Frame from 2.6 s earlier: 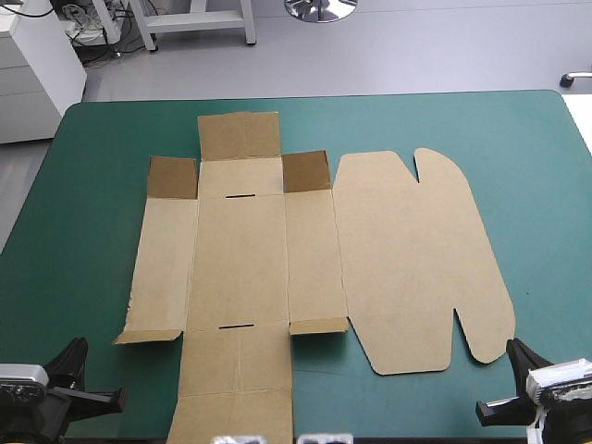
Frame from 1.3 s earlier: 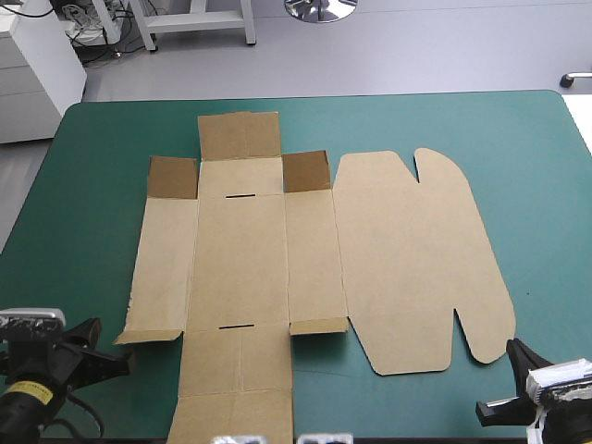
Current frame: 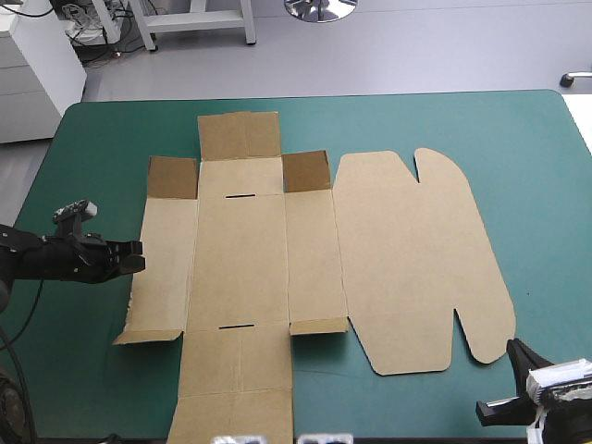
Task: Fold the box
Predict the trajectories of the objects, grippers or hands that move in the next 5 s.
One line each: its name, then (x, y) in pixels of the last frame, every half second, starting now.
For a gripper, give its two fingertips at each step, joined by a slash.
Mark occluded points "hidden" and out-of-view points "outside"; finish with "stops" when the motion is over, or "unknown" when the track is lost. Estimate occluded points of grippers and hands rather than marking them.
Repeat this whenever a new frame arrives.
brown cardboard box: (308, 272) (308, 272) (308, 272) (308, 272) (307, 270) (305, 268) (303, 262) (304, 258) (306, 287) (307, 291) (308, 294)
left gripper: (141, 246)/(143, 264) (147, 258)/(139, 274) (154, 270)/(135, 285) (162, 280)/(132, 294) (177, 265)/(143, 280) (170, 260)/(151, 268) (172, 243)/(165, 246) (197, 202)/(190, 204) (213, 198)/(208, 194) (232, 201)/(228, 195) (251, 203)/(249, 197)

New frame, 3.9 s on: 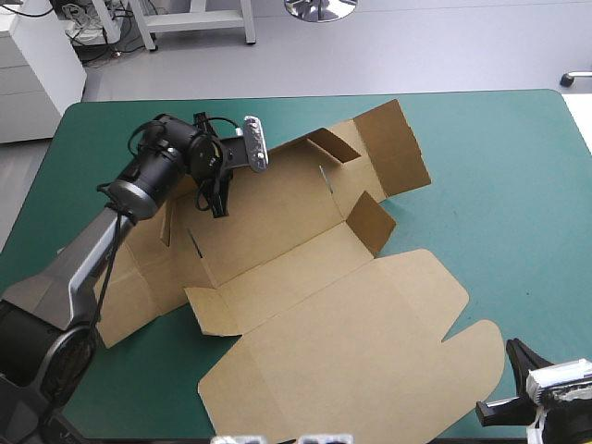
brown cardboard box: (306, 287) (307, 290) (308, 294) (307, 297) (303, 298) (302, 301) (302, 302) (302, 302) (298, 303) (292, 305) (289, 307)
left gripper: (211, 198)/(205, 193) (230, 200)/(226, 195) (249, 203)/(247, 197) (259, 207)/(258, 200) (257, 213)/(255, 205) (259, 218)/(257, 211) (261, 220)/(259, 213) (261, 221)/(259, 214) stops
right gripper: (479, 410)/(512, 341) (479, 410)/(512, 341) (479, 410)/(512, 341) (479, 408)/(512, 341) (480, 405)/(512, 340) (478, 345)/(505, 293) (454, 262)/(475, 234) (419, 180)/(432, 181) (413, 173)/(424, 183) (414, 212)/(422, 222) (406, 243)/(409, 240)

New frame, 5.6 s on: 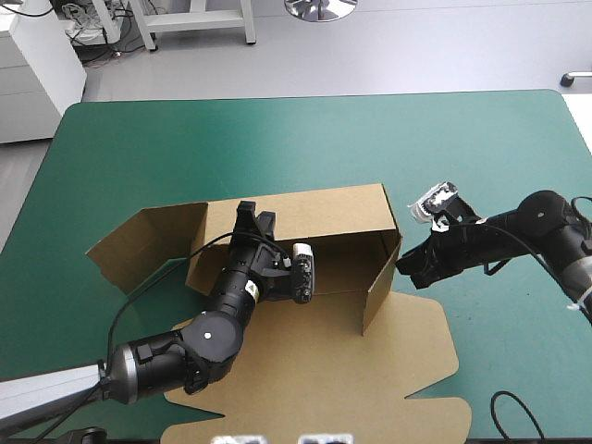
brown cardboard box: (290, 309) (290, 309) (290, 309) (296, 308) (305, 305) (311, 301) (310, 293) (307, 292) (307, 287) stops
left gripper: (265, 228)/(263, 221) (265, 228)/(263, 221) (268, 228)/(266, 220) (273, 227)/(269, 212) (280, 227)/(272, 200) (286, 226)/(276, 193) (283, 228)/(274, 211) (210, 311)/(188, 246) (152, 307)/(134, 238) (142, 291)/(117, 239) (145, 269)/(127, 238)
right gripper: (397, 265)/(403, 267) (388, 265)/(395, 268) (372, 267)/(386, 270) (367, 259)/(384, 257) (369, 244)/(387, 236) (369, 228)/(387, 215) (363, 209)/(381, 197) (363, 208)/(381, 197) (362, 201)/(381, 192) stops

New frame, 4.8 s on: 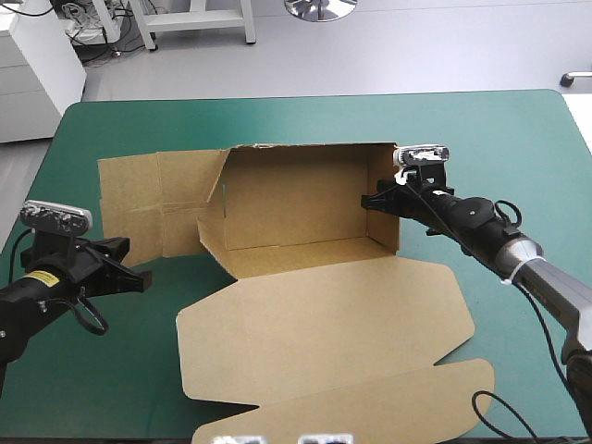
brown cardboard box: (306, 287) (306, 286) (312, 288) (327, 298) (341, 308) (336, 306) stops
left gripper: (150, 279)/(128, 242) (128, 243)/(120, 223) (115, 220)/(115, 208) (124, 223)/(125, 211) (133, 227)/(134, 214) (146, 228)/(149, 215) (157, 240)/(162, 223) stops
right gripper: (362, 201)/(381, 192) (363, 200)/(382, 192) (369, 199)/(387, 192) (381, 198)/(397, 193) (394, 197)/(408, 194) (387, 195)/(401, 193) (386, 194)/(406, 192) (384, 189)/(425, 185) (382, 197)/(426, 194) (387, 222)/(425, 219) (396, 225)/(416, 221)

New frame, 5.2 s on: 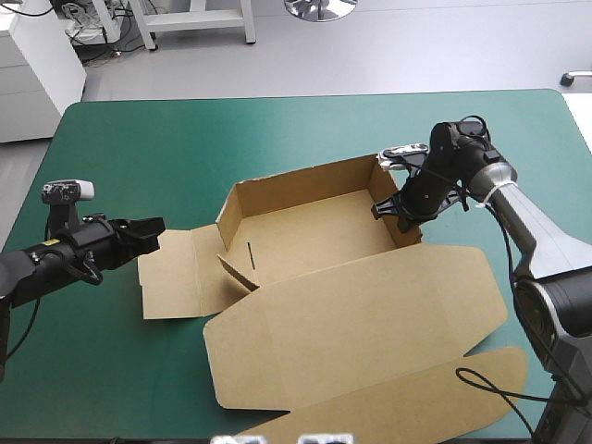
brown cardboard box: (337, 303) (362, 284) (367, 254) (361, 236) (363, 240) (366, 240) (323, 231) (310, 230) (325, 238) (340, 246) (342, 247)
left gripper: (158, 242)/(164, 225) (156, 235)/(160, 218) (152, 216)/(154, 205) (147, 204)/(148, 196) (136, 188)/(136, 180) (103, 167)/(102, 159) (90, 180)/(89, 173) (146, 183)/(146, 176) (188, 188)/(188, 180) (206, 194)/(206, 186) (204, 191)/(204, 183)
right gripper: (400, 226)/(413, 222) (422, 196)/(435, 195) (450, 181)/(465, 179) (462, 170)/(479, 167) (459, 170)/(475, 168) (462, 173)/(478, 170) (447, 162)/(463, 161) (428, 158)/(444, 158) (412, 162)/(428, 161) (401, 166)/(417, 164) (402, 166)/(418, 164)

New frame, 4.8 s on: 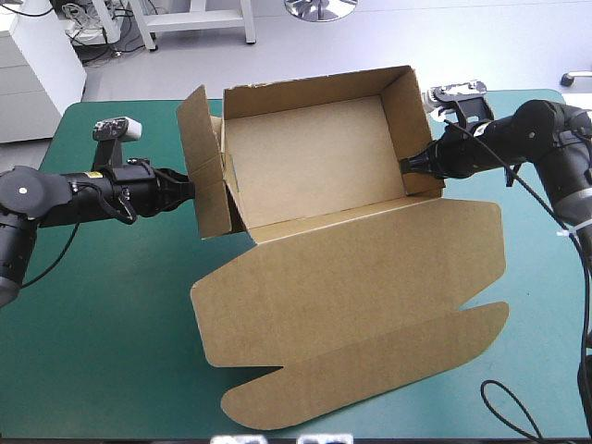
brown cardboard box: (342, 247) (342, 247) (346, 249) (349, 250) (351, 251) (353, 252) (357, 256) (347, 259) (347, 254) (343, 249) (339, 243)
left gripper: (204, 192)/(204, 184) (204, 189)/(204, 180) (219, 189)/(219, 181) (230, 187)/(230, 179) (235, 181)/(235, 173) (240, 175)/(239, 167) (253, 186)/(249, 174) (265, 203)/(258, 181) (263, 205)/(254, 181) (256, 197)/(244, 176) (242, 191)/(225, 188)
right gripper: (402, 166)/(418, 164) (401, 166)/(416, 165) (402, 167)/(417, 165) (403, 168)/(419, 165) (404, 169)/(420, 166) (406, 170)/(421, 167) (406, 171)/(422, 168) (393, 175)/(409, 171) (390, 170)/(406, 167) stops

